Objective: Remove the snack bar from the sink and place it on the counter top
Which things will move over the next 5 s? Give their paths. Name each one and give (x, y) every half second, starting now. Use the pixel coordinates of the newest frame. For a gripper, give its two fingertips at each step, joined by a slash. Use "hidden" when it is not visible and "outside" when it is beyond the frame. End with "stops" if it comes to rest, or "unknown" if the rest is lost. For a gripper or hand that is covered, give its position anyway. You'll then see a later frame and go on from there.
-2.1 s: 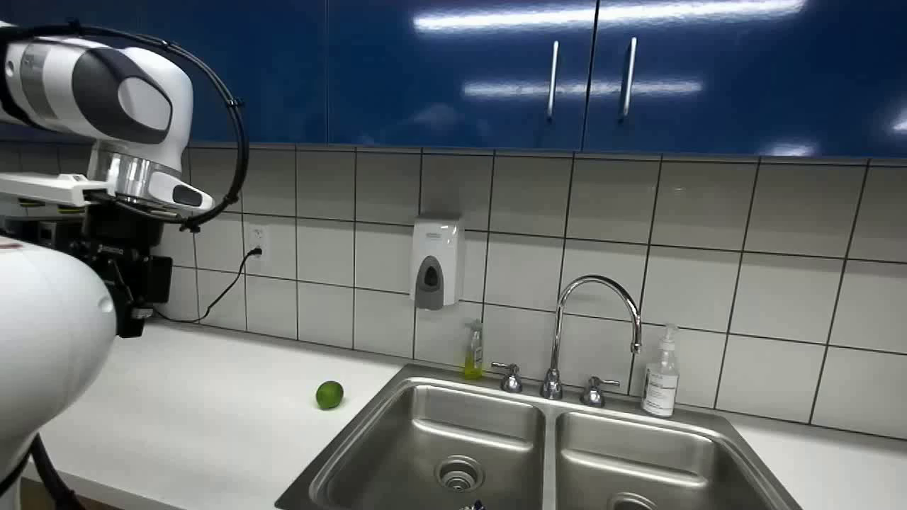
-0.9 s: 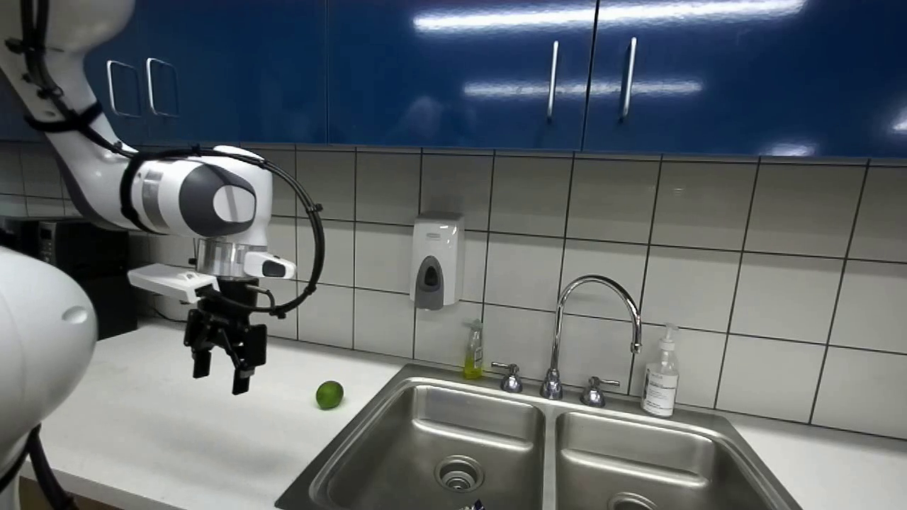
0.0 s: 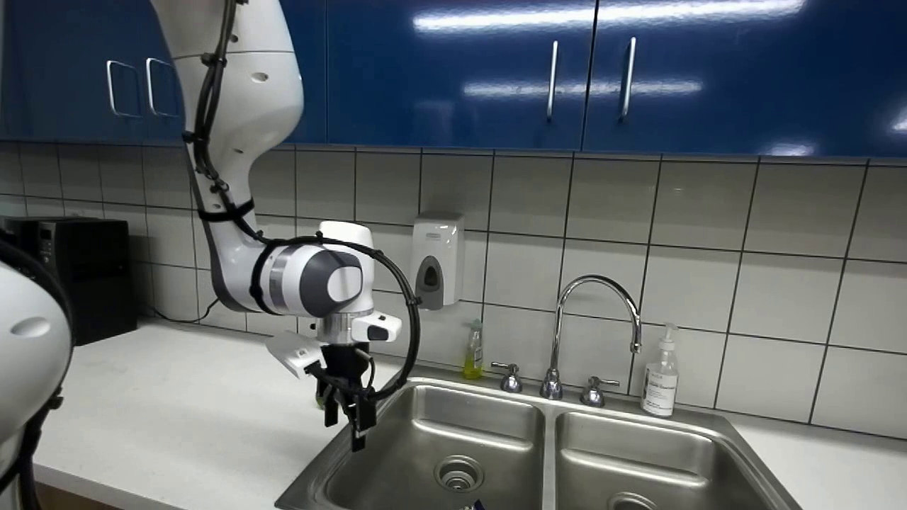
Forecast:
gripper: (359, 447)/(331, 426) (404, 469)/(379, 445) (407, 475)/(383, 451) (405, 477)/(382, 453) (410, 487)/(390, 461) (423, 500)/(406, 472) outside/(427, 489) outside/(437, 507) outside outside outside

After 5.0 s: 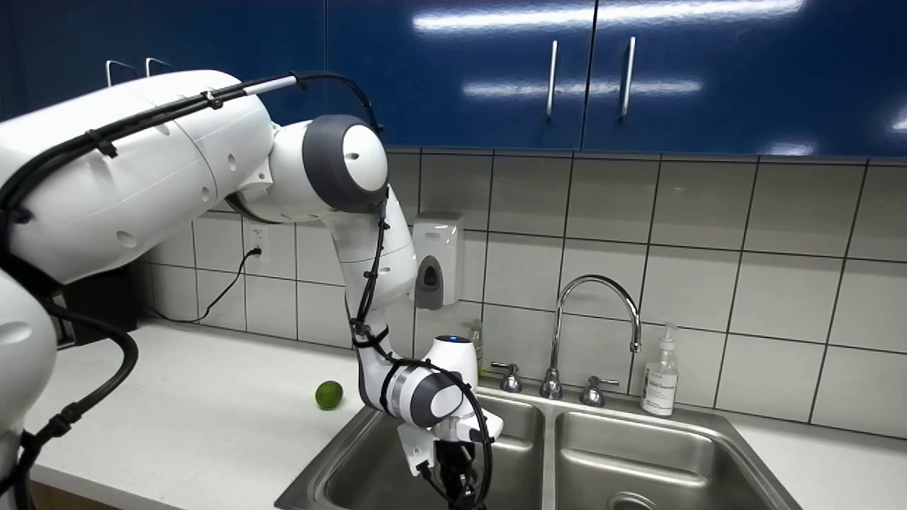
dark blue wrapped snack bar: (472, 507) (452, 506) (451, 486) (440, 470) (429, 454) (418, 439) (397, 430) (353, 425) (299, 426) (258, 435) (237, 443)
gripper: outside outside/(455, 505) (464, 492)/(457, 482) (455, 473)/(446, 466) (441, 456)/(431, 450) (434, 439)/(422, 435) (416, 429)/(403, 426) (374, 422)/(359, 422) (319, 421)/(303, 422) (276, 431)/(258, 432) (254, 439)/(236, 440)

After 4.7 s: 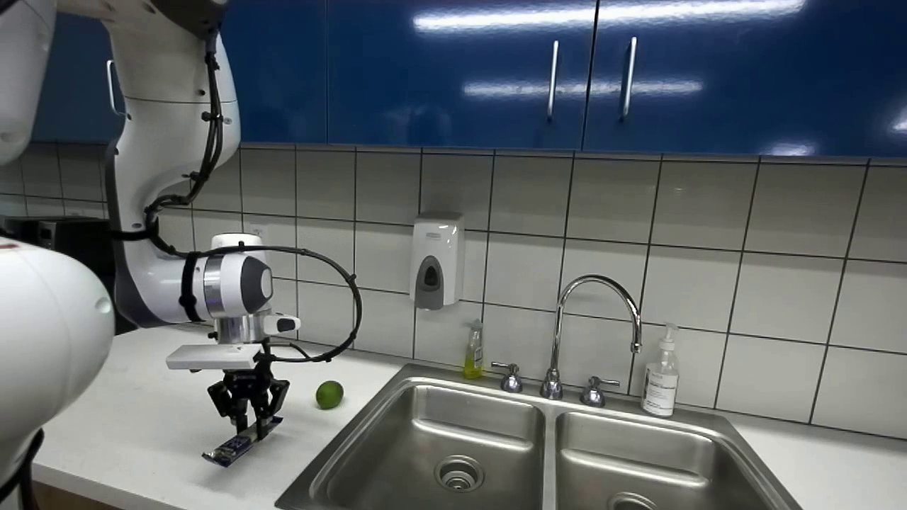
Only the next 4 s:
dark blue wrapped snack bar: (242, 441) (232, 446) (229, 450) stops
gripper: (263, 436)/(245, 437) (251, 442)/(233, 442) (258, 441)/(231, 441) (273, 431)/(228, 430) (288, 418)/(244, 417) (309, 417)/(266, 414) (323, 427)/(281, 421) (324, 436)/(282, 429) (324, 436)/(282, 429)

